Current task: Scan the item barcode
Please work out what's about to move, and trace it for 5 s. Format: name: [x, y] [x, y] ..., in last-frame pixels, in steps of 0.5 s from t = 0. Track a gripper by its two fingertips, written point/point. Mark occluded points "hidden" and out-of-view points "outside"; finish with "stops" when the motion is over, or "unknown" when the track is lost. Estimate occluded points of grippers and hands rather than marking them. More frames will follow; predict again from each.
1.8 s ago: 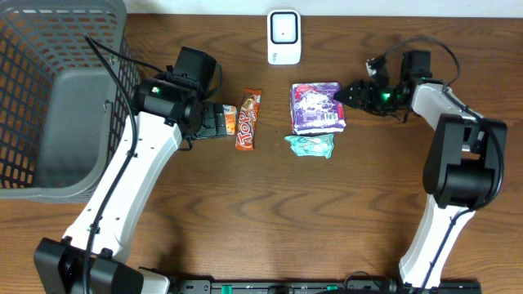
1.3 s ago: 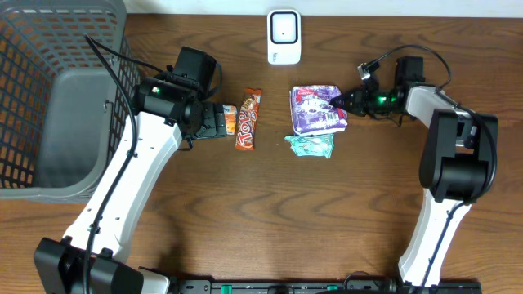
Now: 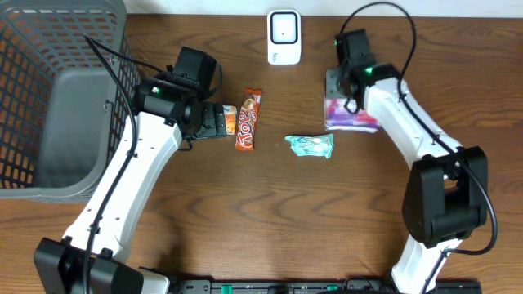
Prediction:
purple and red packet: [351, 107] [347, 106] [346, 105] [342, 104] [330, 70] [318, 41] [308, 30] [343, 44] [407, 75] [472, 106] [485, 113]
robot's right gripper: [333, 82]/[348, 81] [371, 76]/[391, 80] [354, 101]/[374, 104] [353, 106]/[359, 107] [347, 65]/[347, 65] [304, 39]/[304, 39] [305, 33]/[305, 33] [412, 40]/[412, 40] [498, 95]/[506, 105] [435, 62]/[445, 82] [325, 119]/[345, 118]

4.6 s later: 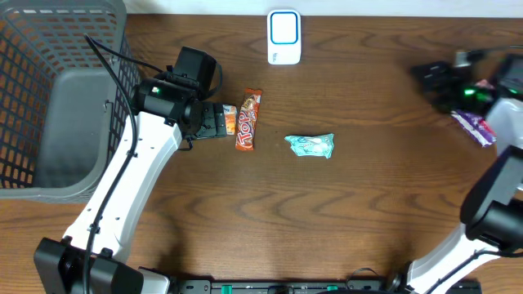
teal wipes packet: [311, 145] [310, 151] [310, 156] [310, 144] [312, 139] [310, 128] [303, 84] [296, 40] [302, 22] [336, 42] [395, 73]
robot's right gripper: [407, 70]/[417, 88] [314, 129]/[338, 122] [311, 159]/[329, 134] [308, 138]/[328, 118] [313, 144]/[329, 117] [311, 149]/[322, 126] [313, 123]/[314, 123] [299, 36]/[299, 36] [290, 23]/[290, 23] [297, 17]/[297, 17] [412, 69]/[412, 69]

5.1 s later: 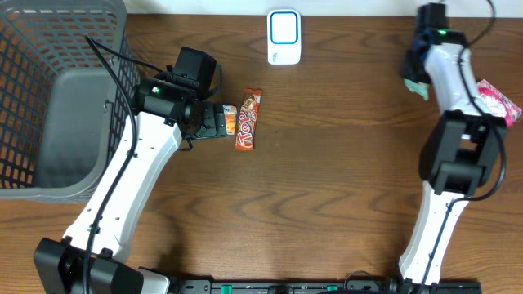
purple and red packet: [485, 113] [498, 120] [516, 125] stops
teal wipes packet: [417, 84] [458, 109] [485, 115] hidden [485, 115] [485, 115] [485, 115] [485, 115] [485, 115] [485, 115] hidden
red candy bar: [248, 119] [248, 119] [248, 119] [248, 119] [248, 119] [248, 119] [258, 99] [275, 65] hidden hidden [474, 96]
robot's right gripper: [428, 77]/[428, 77] [465, 103]/[465, 103] [490, 75]/outside [360, 52]/[384, 63] [248, 101]/[268, 102] [240, 108]/[258, 109] [251, 121]/[251, 121] [274, 61]/[274, 61] [289, 12]/[289, 12] [324, 22]/[324, 22] [451, 62]/[486, 62]

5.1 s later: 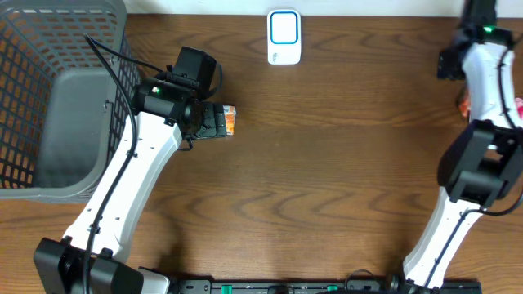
red candy bar: [474, 96] [495, 87] stops
robot's left gripper: [169, 130]/[212, 125] [169, 130]/[212, 125] [169, 130]/[212, 125] [169, 130]/[212, 125] [169, 130]/[212, 125] [169, 130]/[212, 125] [167, 130]/[211, 125] [167, 130]/[210, 126] [167, 130]/[211, 126] [154, 131]/[198, 126] [130, 145]/[172, 133]
robot's right gripper: [452, 73]/[495, 75] [366, 63]/[393, 73] [255, 85]/[286, 83] [210, 99]/[241, 99] [205, 111]/[231, 110] [211, 114]/[233, 111] [207, 112]/[228, 109] [213, 113]/[229, 110] [234, 106]/[246, 106] [217, 114]/[229, 113] [209, 113]/[222, 111]

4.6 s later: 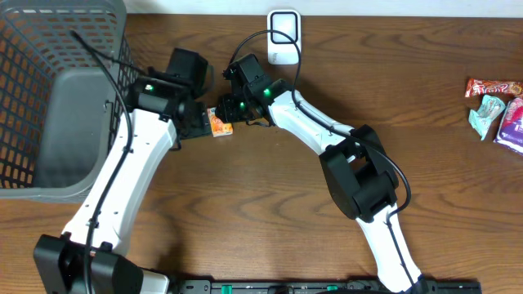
small orange tissue pack: [220, 122] hidden hidden hidden [280, 115] [306, 124] [323, 130] [320, 131] [306, 138] [292, 127] [299, 79]
robot's left gripper: [147, 133]/[191, 125] [130, 145]/[172, 133] stops
robot's right gripper: [217, 114]/[229, 113] [207, 117]/[221, 114] [218, 127]/[226, 123] [253, 118]/[253, 118] [283, 112]/[283, 112] [330, 131]/[332, 132] [349, 120]/[364, 127] [318, 131]/[331, 134] [303, 134]/[303, 134] [288, 149]/[288, 149] [302, 80]/[303, 80]

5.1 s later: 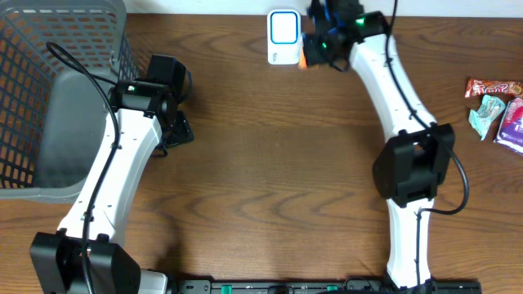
small orange tissue pack: [307, 56] hidden hidden [459, 105] stops
robot's right gripper: [311, 54]/[311, 54] [288, 15]/[288, 15] [355, 32]/[355, 32] [460, 85]/[479, 88] [469, 66]/[515, 84] [436, 89]/[493, 106] [407, 200]/[461, 208] [406, 225]/[461, 234] [413, 203]/[468, 209] [388, 187]/[437, 184] [373, 168]/[420, 163]

